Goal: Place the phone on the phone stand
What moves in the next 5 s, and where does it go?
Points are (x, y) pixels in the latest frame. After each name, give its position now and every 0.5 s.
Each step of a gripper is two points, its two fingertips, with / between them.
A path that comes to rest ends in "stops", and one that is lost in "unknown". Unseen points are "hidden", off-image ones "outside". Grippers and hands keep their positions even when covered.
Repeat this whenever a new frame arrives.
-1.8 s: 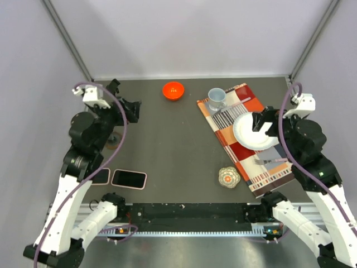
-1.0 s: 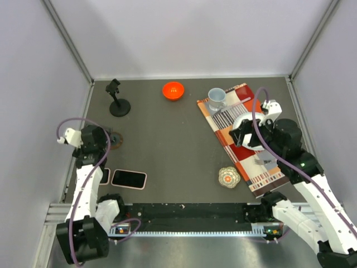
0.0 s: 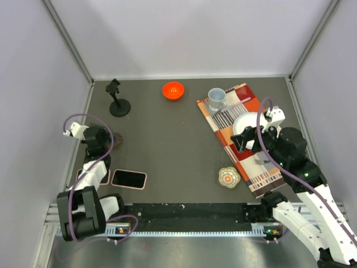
grey phone stand with round wooden base: (109, 137) (146, 127) (174, 123) (195, 123) (203, 127) (202, 125) (197, 120) (192, 116) stops
robot's left gripper: (100, 130)/(100, 130) (142, 121)/(142, 121) (186, 112)/(186, 112) (195, 116)/(195, 116) (202, 115)/(202, 115) (199, 118)/(199, 118) (196, 111)/(196, 111) (192, 109)/(192, 109) (184, 106)/(188, 112) (133, 107)/(148, 100) (109, 164)/(119, 147)

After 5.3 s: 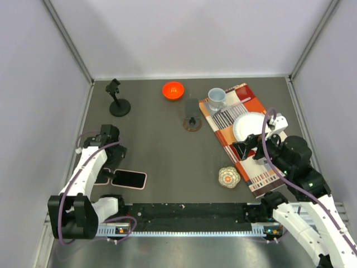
phone in pink case: (129, 179) (129, 179) (129, 179) (128, 176) (132, 161) (163, 155) (177, 151) (179, 151) (183, 150) (199, 132) (198, 131)
robot's left gripper: (114, 177)/(122, 159) (123, 188)/(129, 171) (128, 189)/(132, 171) (129, 187)/(131, 172) (122, 166)/(132, 153) (161, 147)/(172, 157) (175, 145)/(179, 162) (174, 145)/(177, 162) (171, 143)/(176, 160) (147, 120)/(162, 121) (174, 132)/(179, 131)
robot's right gripper: (233, 142)/(252, 136) (234, 142)/(252, 135) (234, 143)/(252, 136) (234, 143)/(252, 136) (232, 143)/(250, 136) (221, 147)/(236, 140) (200, 152)/(208, 149) (184, 151)/(191, 150) (183, 149)/(184, 149) (208, 139)/(208, 139) (205, 137)/(205, 137)

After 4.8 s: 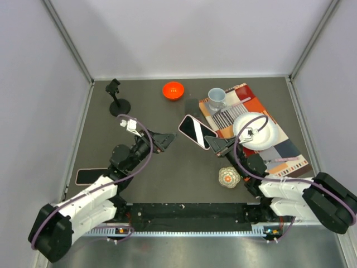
phone in pink case: (197, 132) (200, 129) (199, 129) (198, 131) (197, 135) (194, 156) (192, 171) (193, 174) (212, 160) (202, 117) (195, 112)
robot's left gripper: (170, 134)/(176, 133) (179, 134)/(183, 135) (187, 135)/(191, 135) (196, 132)/(196, 132) (195, 137)/(196, 138) (191, 162)/(191, 163) (190, 171)/(190, 172) (191, 174)/(190, 175) (164, 137)/(175, 148) (141, 137)/(157, 142) (138, 144)/(154, 149)
robot's right gripper: (206, 136)/(206, 136) (209, 133)/(210, 133) (207, 134)/(207, 135) (206, 137)/(206, 137) (201, 149)/(211, 143) (207, 157)/(215, 142) (198, 168)/(199, 161) (197, 167)/(197, 166) (213, 157)/(214, 155) (206, 119)/(206, 117) (191, 104)/(191, 103)

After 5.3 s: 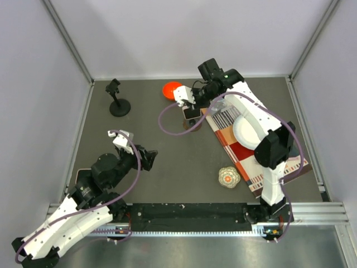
phone in pink case: (191, 111) (191, 109) (192, 109) (192, 107) (192, 104) stops
robot's left gripper: (141, 146)/(156, 151) (143, 146)/(159, 152) (144, 147)/(160, 153) (144, 146)/(160, 153) (145, 147)/(160, 153) (145, 147)/(160, 153) (144, 148)/(159, 154) (144, 148)/(159, 154) (142, 150)/(158, 155) (135, 140)/(155, 142) (112, 125)/(125, 111)
robot's right gripper: (192, 108)/(191, 107) (193, 106)/(192, 105) (192, 105)/(192, 104) (192, 105)/(192, 103) (194, 101)/(194, 93) (193, 102)/(193, 90) (192, 104)/(192, 90) (192, 106)/(193, 88) (194, 97)/(198, 78) (224, 101)/(242, 88) (222, 140)/(242, 133)

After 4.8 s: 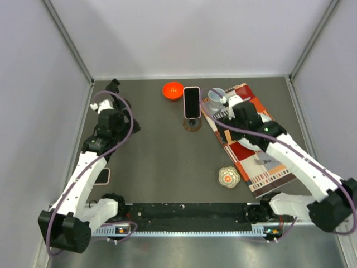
black clamp phone stand: (118, 100) (118, 100) (118, 101) (124, 104) (161, 132) (169, 145) (170, 150) stops
robot's left gripper: (121, 134)/(138, 124) (103, 113)/(112, 98) (108, 94)/(115, 87) (115, 93)/(117, 92) (156, 119)/(158, 119) (162, 139)/(164, 141) (161, 140)/(164, 142) (157, 140)/(165, 144) (122, 135)/(141, 134) (97, 160)/(110, 144) (99, 176)/(105, 158)
robot's right gripper: (222, 135)/(241, 127) (230, 136)/(250, 129) (238, 140)/(258, 131) (237, 140)/(257, 130) (212, 147)/(229, 139) (200, 152)/(216, 147) (171, 148)/(186, 143) (167, 144)/(181, 138) (196, 142)/(213, 135) (207, 144)/(225, 136) (204, 150)/(220, 141)

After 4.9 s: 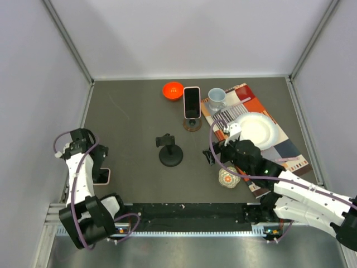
phone in pink case: (93, 176) (93, 176) (93, 174) (92, 177) (92, 177) (92, 176) (94, 175) (106, 167) (115, 163) stops
robot's left gripper: (98, 175)/(105, 157) (101, 186)/(103, 167) (103, 187)/(103, 169) (100, 187)/(100, 168) (98, 187)/(99, 169) (101, 185)/(100, 171) (101, 184)/(101, 170) (111, 177)/(115, 163) (119, 172)/(124, 159) (112, 167)/(119, 150) (108, 171)/(116, 154)

